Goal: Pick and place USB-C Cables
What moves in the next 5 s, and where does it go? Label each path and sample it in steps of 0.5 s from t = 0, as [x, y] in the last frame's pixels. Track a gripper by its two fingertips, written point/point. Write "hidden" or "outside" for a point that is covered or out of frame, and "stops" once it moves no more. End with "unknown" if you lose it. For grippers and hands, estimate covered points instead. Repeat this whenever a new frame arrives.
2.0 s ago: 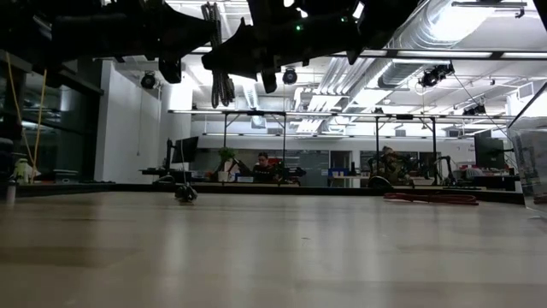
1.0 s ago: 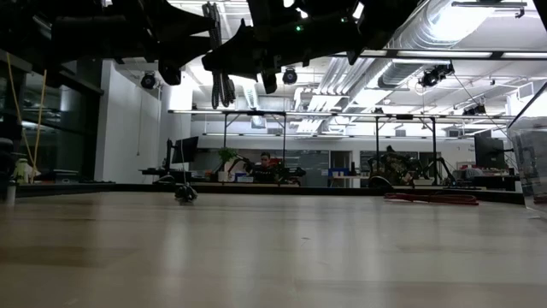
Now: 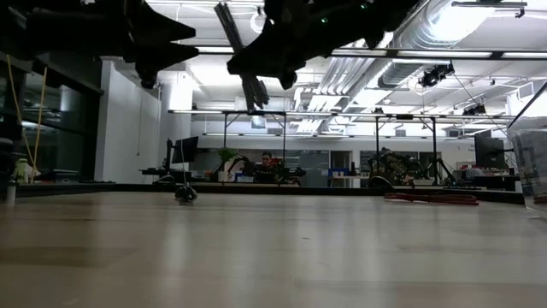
coiled grey braided cable: [242, 56] [330, 30] [346, 25] [346, 25] [346, 25] [352, 11] hidden hidden hidden hidden hidden
robot's left gripper: [200, 42]/[198, 27] [182, 32]/[175, 14] stops
robot's right gripper: [230, 67]/[230, 68] [318, 29]/[318, 31] [332, 27]/[331, 29] [331, 27]/[331, 29] [331, 27]/[331, 29] outside outside outside outside outside outside

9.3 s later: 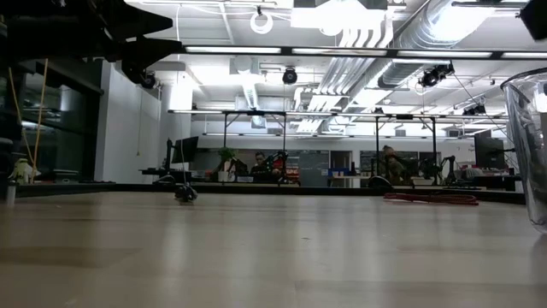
robot's left gripper: [182, 35]/[175, 16] [182, 35]/[175, 16] [182, 35]/[175, 16] [182, 34]/[175, 16] [182, 33]/[175, 14] [182, 32]/[175, 14] [182, 33]/[175, 15] [183, 34]/[175, 16] [183, 34]/[175, 16] [183, 34]/[175, 16] [181, 66]/[186, 49]
robot's right gripper: outside outside/[445, 10] [364, 42]/[367, 55] outside [352, 4]/[350, 17] [346, 11]/[345, 24] stops

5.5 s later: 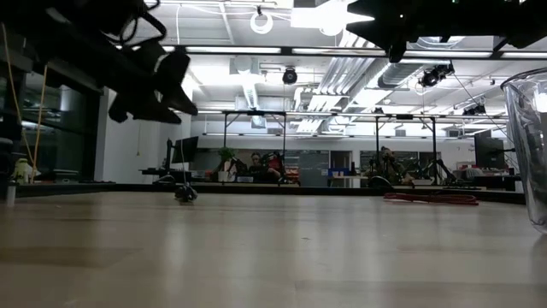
small bundled black cable: [185, 193] [185, 193] [185, 193] [188, 194] [201, 194] [201, 194] [198, 194] [195, 193] [196, 182] [212, 129] [228, 77]
robot's left gripper: [184, 111]/[198, 105] [194, 133]/[208, 124] [172, 171]/[191, 167] [179, 179]/[199, 173] [187, 186]/[208, 183] [187, 185]/[208, 180] [192, 182]/[202, 180] [197, 180]/[197, 180] [198, 179]/[198, 179] [210, 143]/[210, 143] [223, 67]/[223, 67]

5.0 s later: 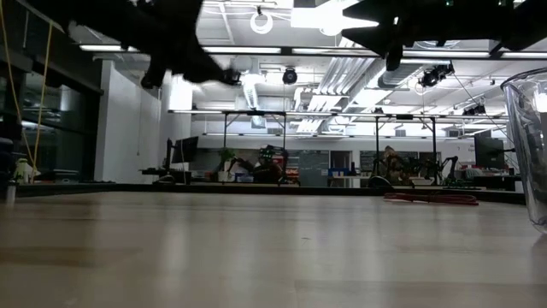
small bundled black cable: [228, 77] [228, 24] [201, 8] [186, 2] [185, 0] [190, 0] [194, 0] [203, 3] [221, 8] [224, 11] [224, 12]
robot's left gripper: [223, 67]/[223, 67] [224, 0]/[224, 0] [188, 0]/[188, 0] outside outside outside outside outside outside stops
robot's right gripper: [341, 15]/[341, 33] [327, 16]/[327, 35] [280, 6]/[284, 26] outside/[213, 7] outside/[214, 8] outside/[213, 13] outside/[216, 21] outside/[217, 16] outside/[216, 16] outside/[219, 25] outside/[219, 25]

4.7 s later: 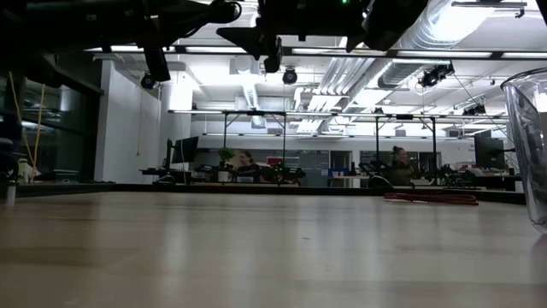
small bundled black cable: [224, 12] [225, 12] [227, 10] [227, 11] [276, 8] [325, 5] hidden hidden hidden hidden hidden
robot's left gripper: [211, 1]/[211, 1] [211, 1]/[211, 1] [212, 6]/[212, 6] [213, 13]/outside [188, 4]/outside outside [209, 11]/outside [210, 20]/outside stops
robot's right gripper: outside/[219, 30] outside/[217, 22] [213, 6]/[215, 12] [212, 7]/[214, 14] [229, 15]/[232, 20] outside outside outside outside outside outside

